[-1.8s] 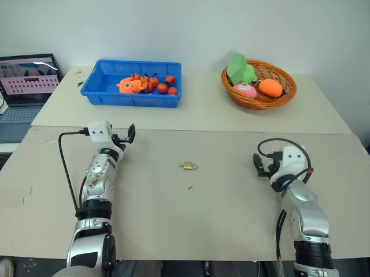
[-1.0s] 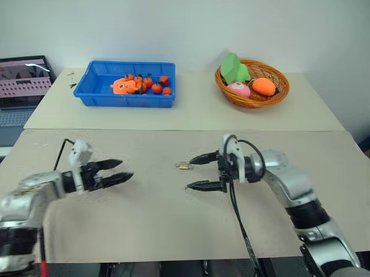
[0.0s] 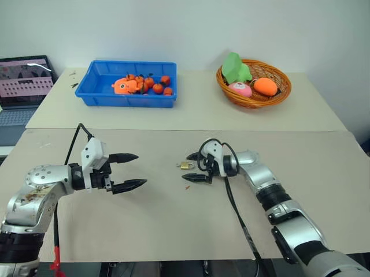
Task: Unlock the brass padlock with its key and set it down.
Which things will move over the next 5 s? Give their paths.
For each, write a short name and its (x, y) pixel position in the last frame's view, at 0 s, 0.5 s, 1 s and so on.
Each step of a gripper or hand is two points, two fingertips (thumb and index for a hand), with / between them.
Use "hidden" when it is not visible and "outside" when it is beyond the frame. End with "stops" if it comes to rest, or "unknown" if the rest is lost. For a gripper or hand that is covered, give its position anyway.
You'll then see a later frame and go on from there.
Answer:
brass padlock: (187, 166) (185, 165) (184, 164) (189, 166) (188, 172) (182, 178) (182, 178) stops
small silver key: (179, 165) (178, 165) (177, 163) (180, 165) (178, 171) (172, 178) (171, 177) (171, 177) stops
left gripper: (147, 181)/(139, 157) (148, 179)/(140, 157) (149, 179)/(141, 157) (154, 174)/(145, 153) (152, 173)/(146, 162) (139, 159)/(144, 168) (148, 162)/(153, 171) (161, 163)/(164, 172) (162, 166)/(164, 174) (165, 167)/(167, 173) (169, 169)/(170, 173)
right gripper: (182, 176)/(186, 158) (181, 171)/(185, 158) (179, 167)/(183, 159) (184, 170)/(187, 161) (183, 177)/(185, 166) (177, 184)/(179, 172) (177, 184)/(178, 171) stops

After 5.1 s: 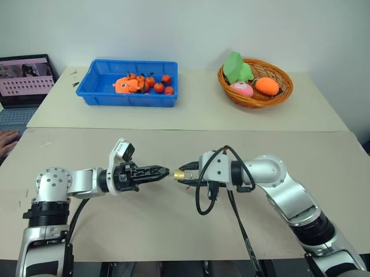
left gripper: (169, 170)/(170, 173) (172, 170)/(171, 172) (171, 174)/(171, 175) (170, 173)/(170, 175) (170, 173)/(169, 175) (171, 173)/(170, 174) (166, 171)/(166, 174) (165, 171)/(166, 177) (165, 160)/(168, 168) (164, 166)/(167, 173) (167, 170)/(167, 173)
human hand: (18, 142)/(20, 133) (16, 141)/(17, 133) outside outside outside (10, 144)/(12, 134) (13, 145)/(16, 137) (15, 146)/(18, 137) (16, 144)/(17, 133) (16, 145)/(20, 134) (16, 144)/(16, 134)

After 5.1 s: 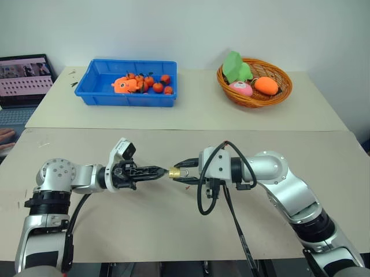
left gripper: (168, 170)/(167, 173) (173, 167)/(172, 168) (174, 168)/(173, 169) (175, 168)/(174, 170) (168, 166)/(167, 170) (172, 175)/(170, 179) (173, 174)/(171, 178) (176, 175)/(173, 178) (177, 175)/(174, 177) (178, 175)/(175, 177) (181, 175)/(178, 177)
human hand: (16, 144)/(15, 133) (15, 146)/(16, 137) outside outside outside (23, 135)/(24, 127) stops

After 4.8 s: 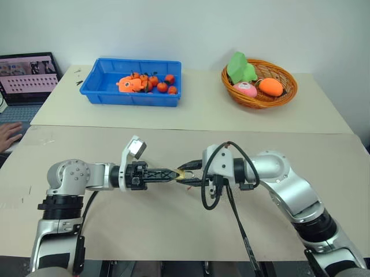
brass padlock: (182, 174) (179, 176) (178, 176) (178, 176) (175, 174) (173, 168) (173, 167) (173, 167) (173, 167) stops
left gripper: (180, 175)/(177, 177) (183, 174)/(179, 177) (182, 174)/(179, 177) (182, 174)/(179, 177) (177, 172)/(175, 175) (176, 167)/(174, 170) (176, 165)/(174, 168) (176, 165)/(174, 168) (176, 165)/(173, 168) stops
right gripper: (176, 181)/(177, 168) (174, 183)/(175, 170) (177, 184)/(179, 167) (180, 185)/(183, 165) (190, 182)/(194, 160) (191, 176)/(193, 171) (189, 173)/(190, 171) (186, 169)/(187, 169) (181, 168)/(182, 169) (179, 168)/(180, 170) (178, 167)/(179, 168)

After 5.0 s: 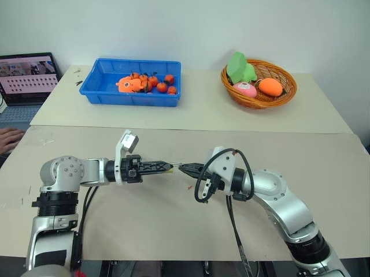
brass padlock: (170, 167) (169, 168) (166, 172) (167, 173) (171, 179) (169, 183) (167, 187) (162, 184) (153, 175) (148, 168) (151, 173)
left gripper: (173, 166)/(171, 168) (173, 167)/(171, 170) (171, 172)/(168, 174) (171, 173)/(169, 174) (175, 179)/(173, 181) (173, 183)/(171, 184) (172, 187)/(169, 188) (170, 189)/(164, 183) (164, 185)/(154, 172) (156, 177)/(146, 164) (148, 170)/(137, 158)
right gripper: (178, 167)/(179, 168) (176, 166)/(177, 167) (173, 170)/(174, 170) (172, 170)/(174, 169) (176, 153)/(177, 154) (180, 154)/(181, 154) (184, 155)/(186, 155) (186, 152)/(188, 151) (190, 149)/(192, 148) (197, 149)/(199, 148) (205, 147)/(207, 146)

